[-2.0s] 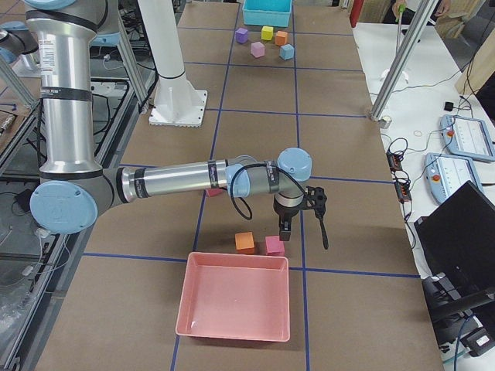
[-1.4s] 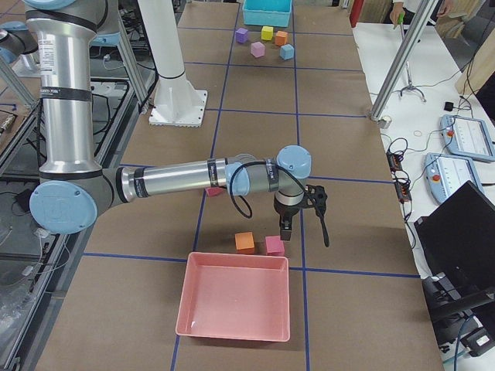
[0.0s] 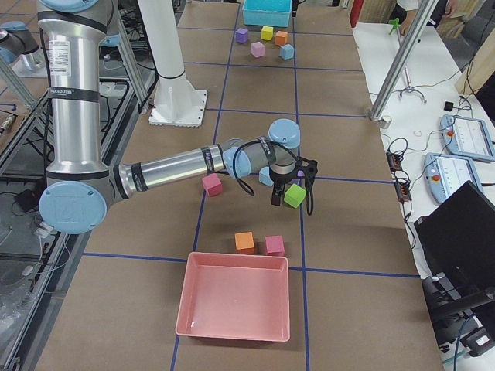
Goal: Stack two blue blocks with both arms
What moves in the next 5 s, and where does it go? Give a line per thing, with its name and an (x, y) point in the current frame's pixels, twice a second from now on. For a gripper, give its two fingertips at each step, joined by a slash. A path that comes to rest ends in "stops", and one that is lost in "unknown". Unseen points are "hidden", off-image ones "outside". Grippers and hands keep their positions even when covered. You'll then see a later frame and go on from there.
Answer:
robot's left gripper: (295, 8)/(293, 16) (295, 15)/(294, 22) (297, 22)/(296, 29) stops
robot's right gripper: (283, 181)/(278, 203) (277, 163)/(269, 181) (270, 155)/(261, 171) (265, 156)/(258, 172) (270, 155)/(265, 170) (274, 155)/(268, 170) (275, 159)/(270, 173) (276, 160)/(270, 174) (278, 160)/(272, 175) (279, 166)/(274, 180) (279, 168)/(274, 183)

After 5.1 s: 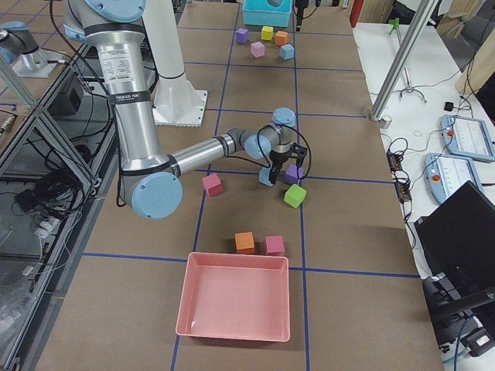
light blue block: (268, 175) (268, 175) (268, 175) (269, 174) (269, 170) (271, 151) (273, 128) (267, 118) (262, 107) (257, 96) (256, 96)
robot's left gripper: (298, 23)/(297, 31) (298, 23)/(297, 31) (298, 24)/(297, 31) (297, 24)/(297, 31) (297, 24)/(296, 32) (298, 26)/(298, 34) (296, 31)/(299, 39) (293, 32)/(299, 39) (287, 40)/(295, 47) (284, 43)/(291, 49) (284, 45)/(291, 51)
robot's right gripper: (279, 168)/(273, 183) (275, 169)/(269, 183) (272, 169)/(266, 184) (272, 169)/(267, 181) (271, 167)/(267, 176) (272, 152)/(268, 161) (274, 123)/(272, 132) (269, 102)/(268, 110) (261, 98)/(261, 105) (257, 94)/(257, 101) (257, 94)/(257, 101)

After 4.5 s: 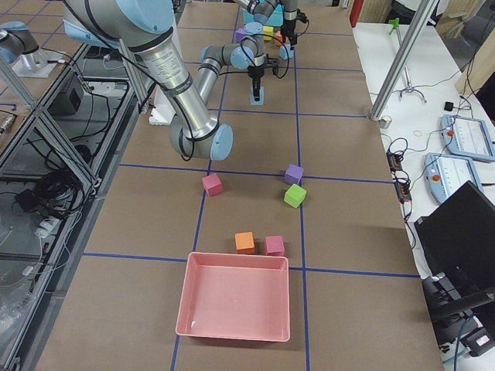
light blue block: (257, 96) (256, 96) (255, 97) (255, 101) (255, 105) (256, 106) stops
robot's left gripper: (284, 43)/(291, 49) (284, 45)/(291, 51) (283, 48)/(290, 55) (284, 51)/(288, 55) (285, 51)/(289, 55) (286, 51)/(290, 55) (285, 50)/(289, 54) (285, 50)/(289, 54) (285, 48)/(289, 52) (287, 51)/(291, 55) (295, 58)/(296, 62)
robot's right gripper: (257, 94)/(257, 101) (257, 94)/(257, 101) (256, 95)/(255, 101) (255, 100)/(254, 106) (256, 103)/(256, 110) (258, 105)/(257, 112) (258, 103)/(257, 110) (258, 102)/(258, 109) (261, 96)/(260, 108) (271, 92)/(269, 105) (286, 104)/(283, 118)

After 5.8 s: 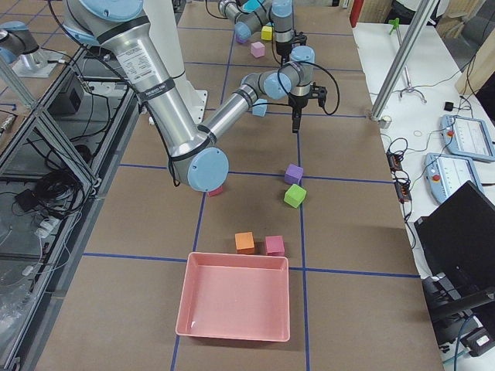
robot's left gripper: (288, 73)/(287, 79) (278, 80)/(277, 86) (268, 87)/(267, 93) (264, 90)/(264, 96) (263, 93)/(263, 99) (261, 93)/(260, 100) (260, 91)/(259, 101) (265, 86)/(263, 97) (281, 70)/(280, 79) (301, 36)/(299, 44) (311, 1)/(307, 9)
robot's right gripper: (295, 117)/(295, 132) (295, 120)/(294, 134) (294, 120)/(294, 134) (294, 121)/(294, 135) (293, 121)/(293, 135) (293, 121)/(293, 136) (293, 121)/(292, 135) (292, 121)/(292, 135) (293, 118)/(293, 133) (302, 120)/(304, 136) (315, 135)/(316, 152)

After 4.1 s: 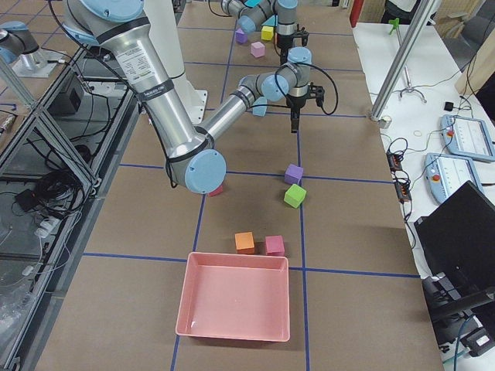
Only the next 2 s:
robot's left gripper: (285, 64)/(284, 73) (304, 29)/(302, 38) outside/(307, 5) outside outside
robot's right gripper: (294, 117)/(294, 132) (305, 121)/(307, 137) (315, 142)/(317, 159) (306, 187)/(308, 209) (282, 220)/(281, 246)

